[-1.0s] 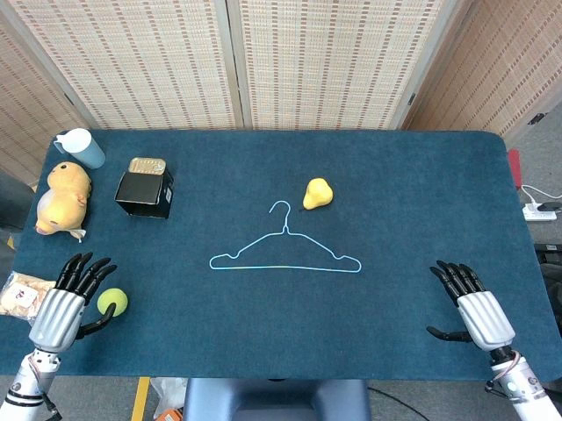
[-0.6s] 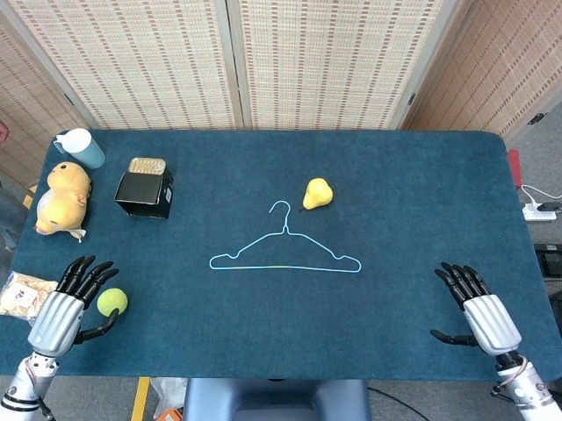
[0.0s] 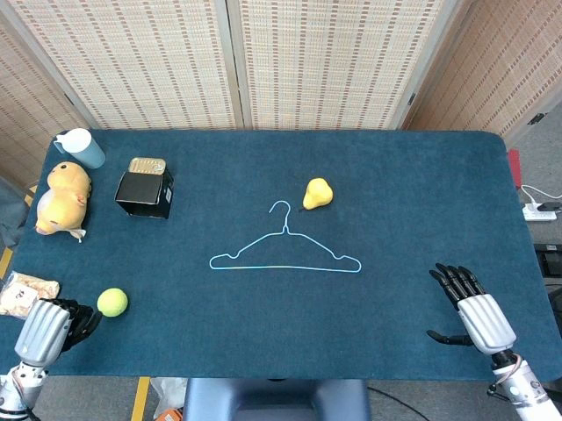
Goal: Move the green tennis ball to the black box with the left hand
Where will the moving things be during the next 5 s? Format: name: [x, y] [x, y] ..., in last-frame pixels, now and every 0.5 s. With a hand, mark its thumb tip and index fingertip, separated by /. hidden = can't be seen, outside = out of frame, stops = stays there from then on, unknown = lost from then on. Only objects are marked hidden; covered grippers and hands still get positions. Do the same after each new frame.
green tennis ball: [112, 302] [112, 302] [112, 302] [113, 301] [114, 298] [119, 288] [122, 277] [125, 267] [129, 249] [132, 235] [141, 213]
left robot hand: [99, 315]/[85, 319] [112, 331]/[99, 339] [120, 325]/[109, 333] [119, 327]/[108, 334] [121, 319]/[110, 326] [127, 306]/[116, 313] [132, 296]/[122, 303] [136, 284]/[125, 291] [140, 265]/[129, 272] [148, 249]/[136, 256] [152, 244]/[144, 237]

